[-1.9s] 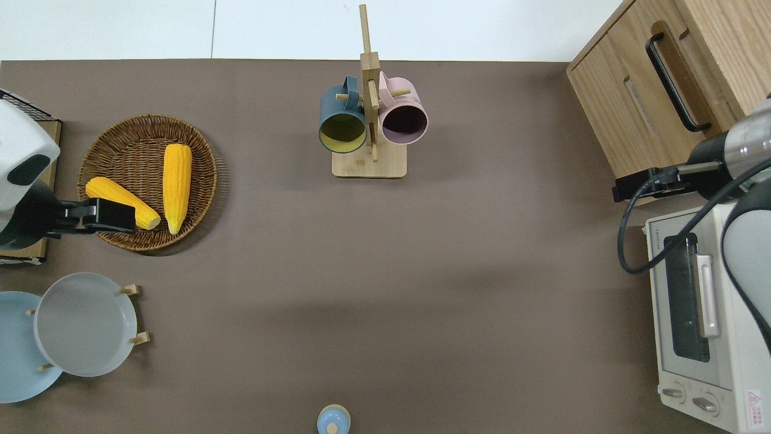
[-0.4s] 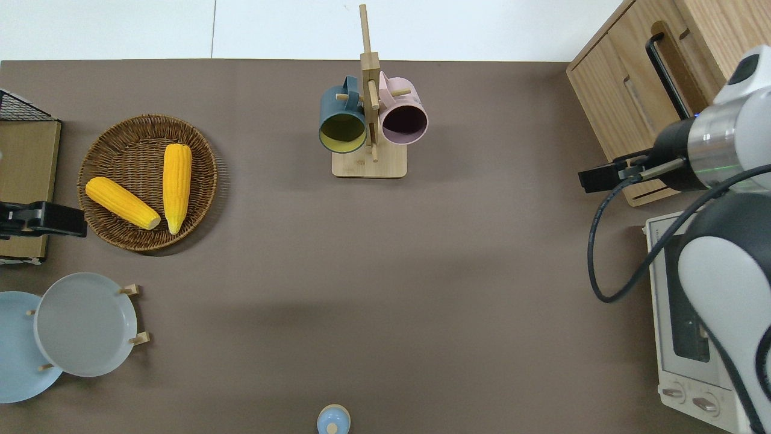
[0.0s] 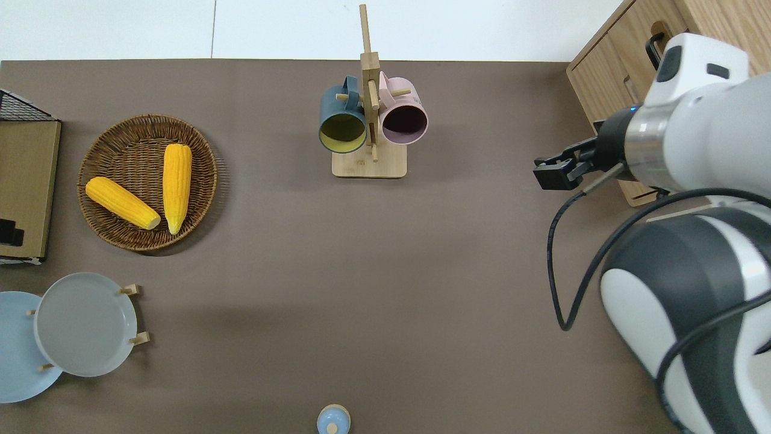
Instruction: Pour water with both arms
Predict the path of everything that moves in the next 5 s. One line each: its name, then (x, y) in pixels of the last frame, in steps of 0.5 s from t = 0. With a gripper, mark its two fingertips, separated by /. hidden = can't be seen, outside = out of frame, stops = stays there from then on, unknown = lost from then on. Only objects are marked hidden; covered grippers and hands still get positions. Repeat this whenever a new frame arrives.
right gripper: (535, 165)/(541, 186) (478, 169)/(489, 187) (440, 165)/(455, 177) (431, 154)/(448, 164) (423, 144)/(442, 151) (415, 134)/(436, 138) (410, 128)/(433, 131) (409, 125)/(431, 125) (409, 126)/(428, 125) stops

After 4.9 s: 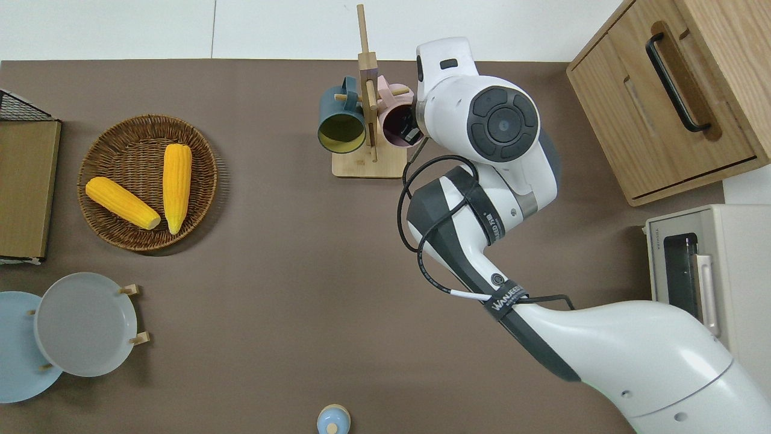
pink mug: (401, 116) (403, 116) (404, 116) (405, 116) (406, 116) (408, 116) (409, 117) (428, 112) (458, 105) (489, 97) (515, 131)
right gripper: (411, 127)/(424, 125) (413, 126)/(426, 124) (414, 125)/(427, 124) (415, 125)/(428, 124) (416, 125)/(429, 124) (417, 125)/(430, 124) (418, 125)/(431, 124) (437, 121)/(450, 121) (468, 114)/(481, 115) (500, 106)/(512, 108) (527, 137)/(537, 142)

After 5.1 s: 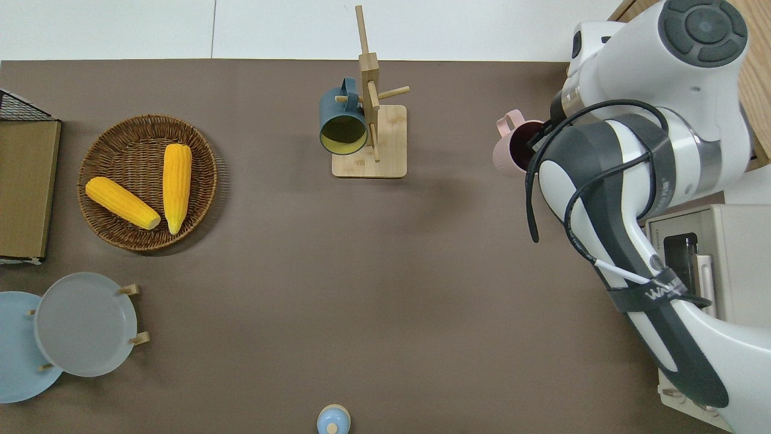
pink mug: (520, 143) (471, 176) (382, 203) (318, 206) (274, 223) (262, 237) (262, 249) (259, 257) (251, 259) stops
white bottle with steel neck: hidden hidden (0, 265) (14, 291) (36, 311) (57, 319) (69, 321) (74, 321) (77, 321) (89, 320) (108, 318)
left gripper: outside outside outside (48, 297)/(43, 318) (72, 309)/(66, 332) (98, 320)/(91, 344) (113, 324)/(105, 349) (118, 324)/(109, 350) (120, 324)/(111, 350) (132, 324)/(123, 349) (150, 323)/(140, 347)
right gripper: (534, 148)/(543, 154) (482, 180)/(491, 187) (392, 207)/(400, 215) (329, 211)/(338, 218) (284, 227)/(292, 235) (270, 241)/(277, 249) (268, 252)/(276, 260) (265, 259)/(272, 267) (257, 259)/(271, 269) (253, 255)/(268, 269) (271, 244)/(284, 259)

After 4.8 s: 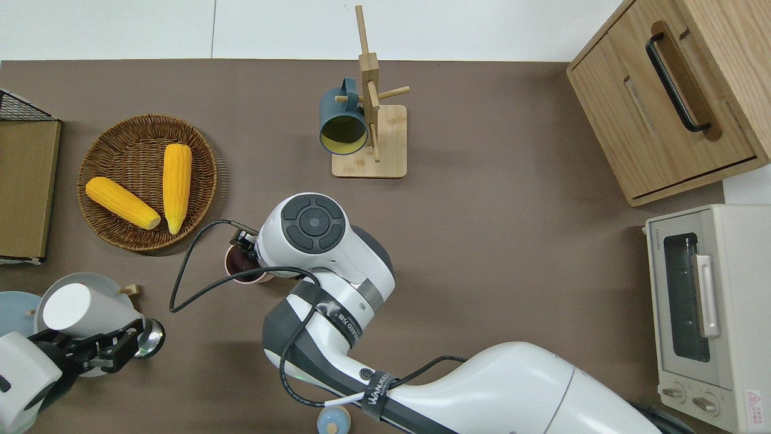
white bottle with steel neck: (99, 319) (121, 315) (146, 310) (179, 306) (196, 305) (211, 304) (217, 306) (222, 308) stops
left gripper: (142, 323)/(133, 348) (163, 322)/(151, 346) (185, 320)/(171, 343) (215, 318)/(200, 340) (229, 317)/(212, 337) (241, 316)/(223, 334) (245, 318)/(226, 332) (249, 320)/(228, 329) (252, 317)/(230, 324) stops
right gripper: (251, 252)/(265, 268) (302, 233)/(313, 247) (358, 213)/(368, 225) (451, 184)/(461, 197) (518, 176)/(525, 191) (580, 169)/(586, 185) (593, 175)/(599, 191) (607, 180)/(611, 197) (613, 183)/(617, 200) stops

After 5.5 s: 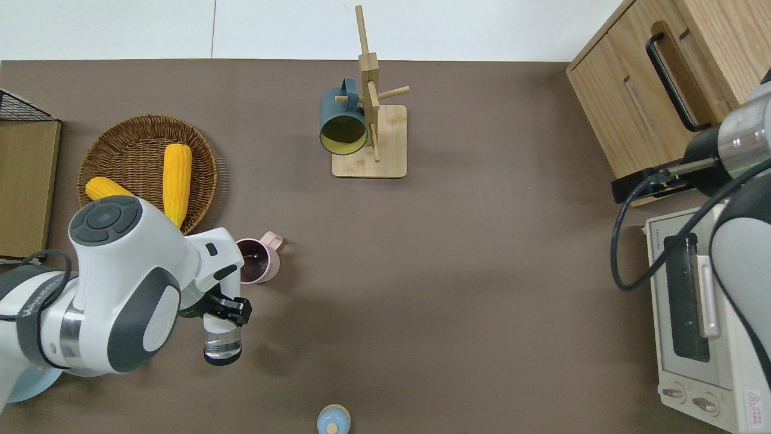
white bottle with steel neck: (223, 311) (225, 310) (224, 309) (223, 304) (221, 308) (220, 311) (220, 311) (222, 310) (224, 309) (225, 312) (180, 298)
left gripper: (249, 312)/(228, 319) (252, 311)/(230, 318) (252, 311)/(230, 318) (251, 306)/(230, 313) (250, 308)/(228, 316) (249, 311)/(227, 318) (250, 311)/(229, 318) (252, 311)/(230, 318) (254, 310)/(233, 318) (254, 318)/(233, 326) (208, 306)/(190, 317)

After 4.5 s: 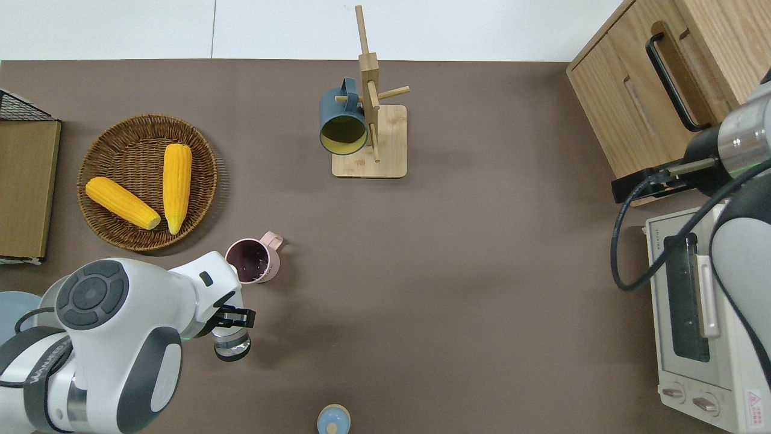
white bottle with steel neck: (225, 312) (177, 297) (102, 265) (45, 239) hidden hidden hidden hidden hidden hidden hidden
left gripper: (254, 318)/(233, 327) (204, 305)/(186, 316) (137, 275)/(123, 290) (87, 250)/(75, 268) outside outside outside outside outside outside outside

